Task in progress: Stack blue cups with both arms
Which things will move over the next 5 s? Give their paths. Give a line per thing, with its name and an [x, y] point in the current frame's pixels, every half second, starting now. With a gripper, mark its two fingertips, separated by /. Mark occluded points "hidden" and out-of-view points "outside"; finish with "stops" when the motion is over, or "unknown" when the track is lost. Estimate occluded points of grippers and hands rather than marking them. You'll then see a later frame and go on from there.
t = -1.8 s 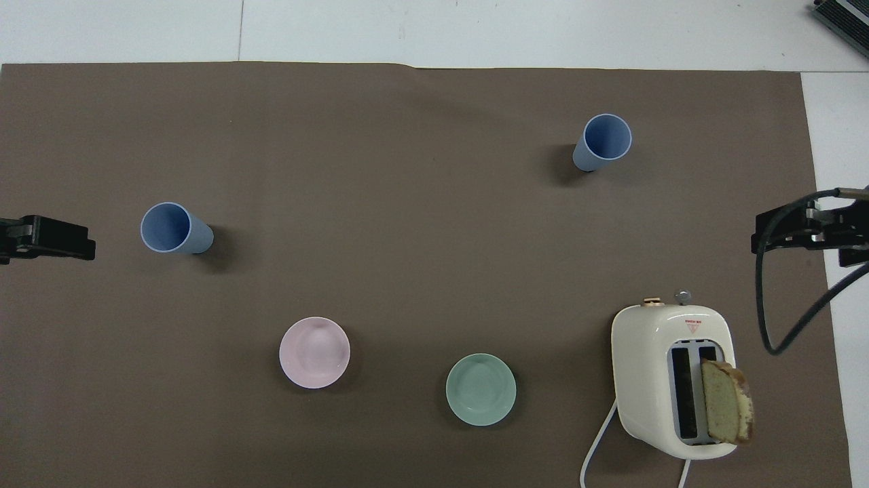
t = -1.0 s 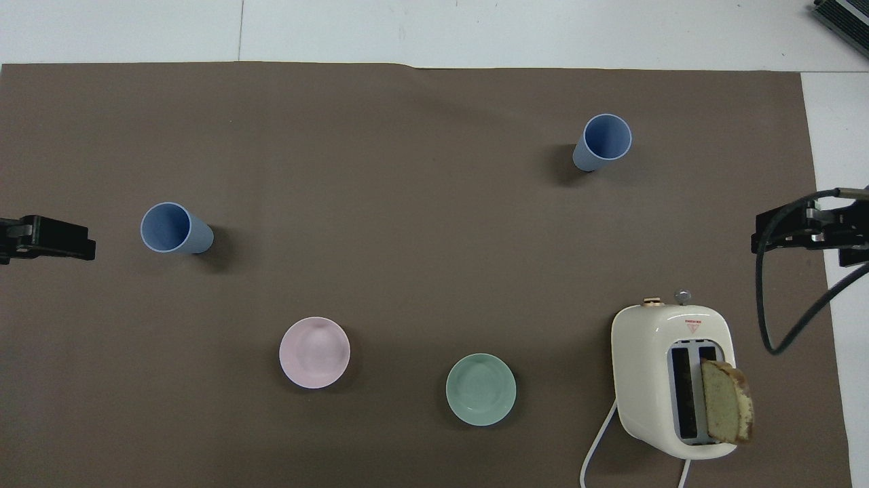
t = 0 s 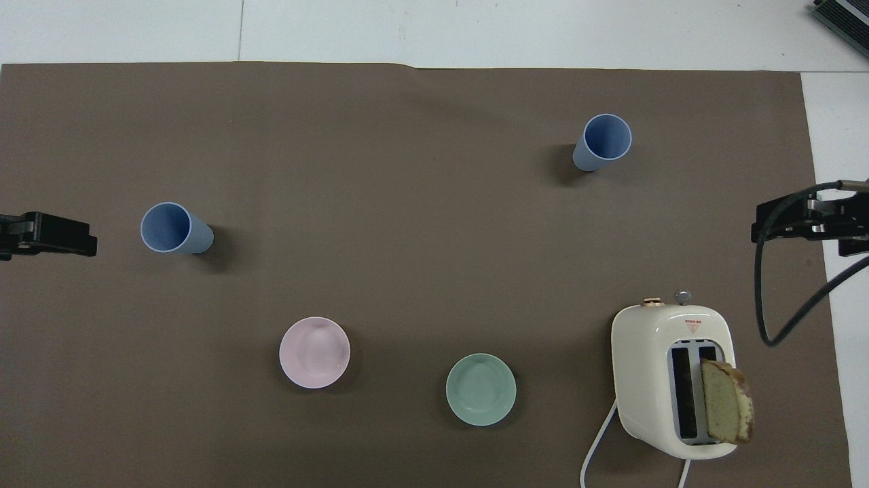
blue cup: [176, 228] [176, 228] [176, 228] [176, 228] [176, 228] [176, 228] [176, 228] [176, 228] [171, 214] [202, 190] [302, 194]
robot's left gripper: [85, 245]/[6, 250] [92, 244]/[13, 249] [92, 236]/[14, 241] [98, 207]/[29, 217] [125, 216]/[67, 229] [155, 220]/[105, 239] [166, 229]/[118, 248] [165, 234]/[133, 246] [142, 221]/[140, 222] [170, 188]/[168, 189] [312, 214]/[310, 215]

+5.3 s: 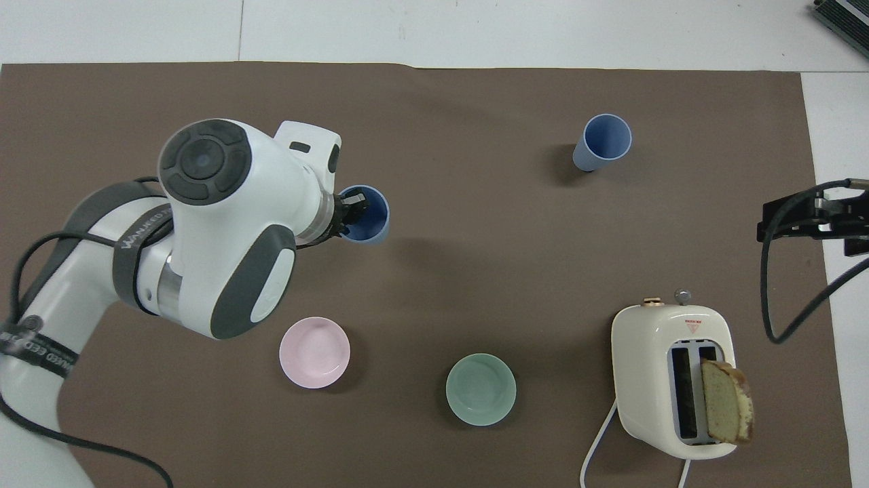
blue cup: [361, 214] [397, 223] [407, 225] stops
robot's left gripper: [363, 231]/[360, 232] [378, 231]/[376, 232] [387, 231]/[384, 232] [381, 207]/[340, 223] [248, 191]/[189, 202] [164, 207]/[98, 212] [122, 220]/[49, 223] [116, 230]/[42, 233] [92, 225]/[12, 228] stops
robot's right gripper: [845, 246]/[764, 233] [852, 247]/[770, 232] [860, 243]/[779, 228] [859, 237]/[778, 224] [856, 234]/[775, 222] [841, 216]/[761, 206] [764, 169]/[696, 164] [719, 135]/[661, 130] [683, 132]/[630, 128] [655, 138]/[606, 135] [649, 139]/[605, 136]

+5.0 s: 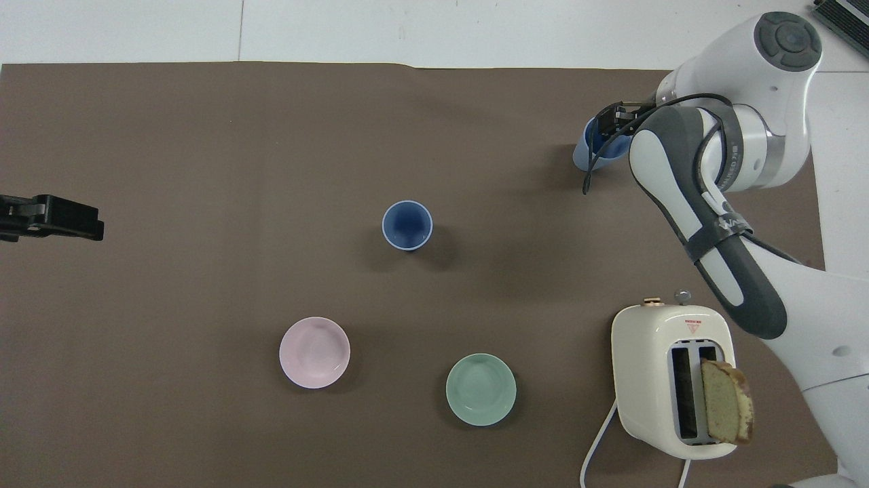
blue cup: [603, 142] [603, 142] [603, 142] [601, 139] [595, 134] [524, 159] [451, 187] [410, 206] [398, 215] [399, 220] [406, 223]
robot's right gripper: [650, 138]/[605, 135] [638, 145]/[610, 143] [624, 143]/[621, 142] [635, 124]/[632, 124] [614, 137]/[611, 137] [539, 164]/[535, 164] [466, 196]/[463, 196] [428, 207]/[425, 206] [428, 215]/[425, 215] [428, 222]/[425, 222] [438, 218]/[416, 216]

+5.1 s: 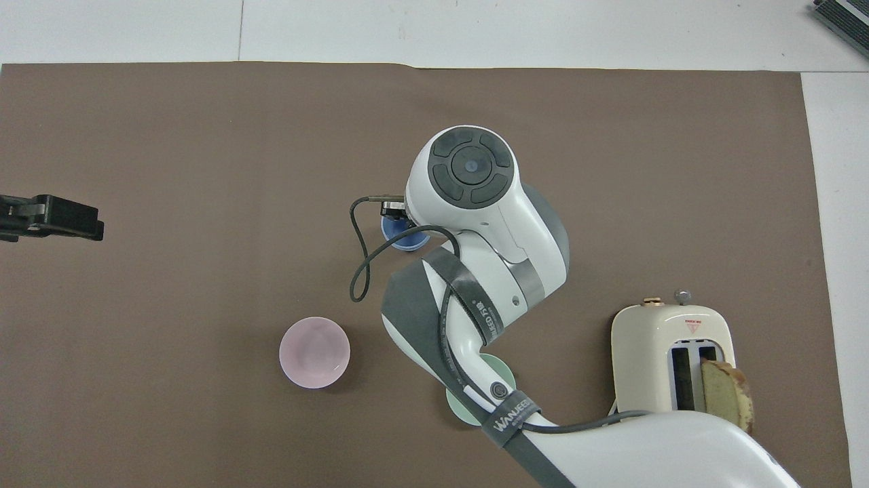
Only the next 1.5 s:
robot's right gripper: [446, 216]/[412, 213] [607, 187]/[543, 174] [803, 219]/[724, 204] [822, 238]/[738, 229]

